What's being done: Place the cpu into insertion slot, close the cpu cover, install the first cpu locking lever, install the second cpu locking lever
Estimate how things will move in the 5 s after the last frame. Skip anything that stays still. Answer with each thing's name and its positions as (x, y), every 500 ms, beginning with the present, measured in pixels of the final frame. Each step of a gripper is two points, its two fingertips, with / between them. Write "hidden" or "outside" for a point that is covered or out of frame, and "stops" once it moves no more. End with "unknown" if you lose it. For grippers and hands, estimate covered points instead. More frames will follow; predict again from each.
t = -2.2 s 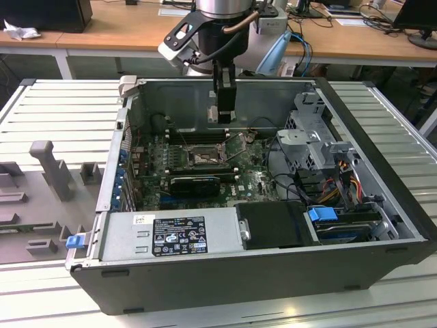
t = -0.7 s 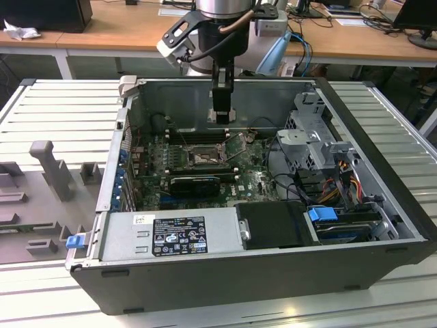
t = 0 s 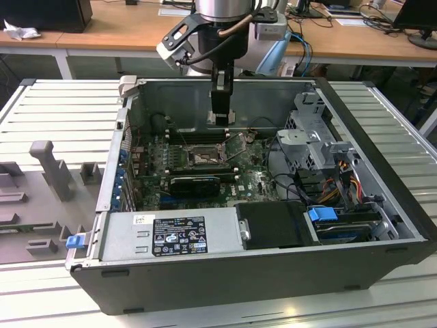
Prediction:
square silver cpu: (221, 117) (221, 119) (220, 122) (220, 126) (219, 129) (216, 132) (212, 135) (208, 137) (207, 140) (207, 143) (206, 146)
gripper: (223, 126)/(224, 111) (223, 128)/(223, 114) (223, 131)/(221, 117) (223, 136)/(220, 121) (222, 140)/(219, 125) (219, 141)/(216, 126) (210, 145)/(208, 130) (209, 147)/(207, 133) (209, 150)/(207, 136) (209, 152)/(207, 138) (208, 156)/(206, 142)

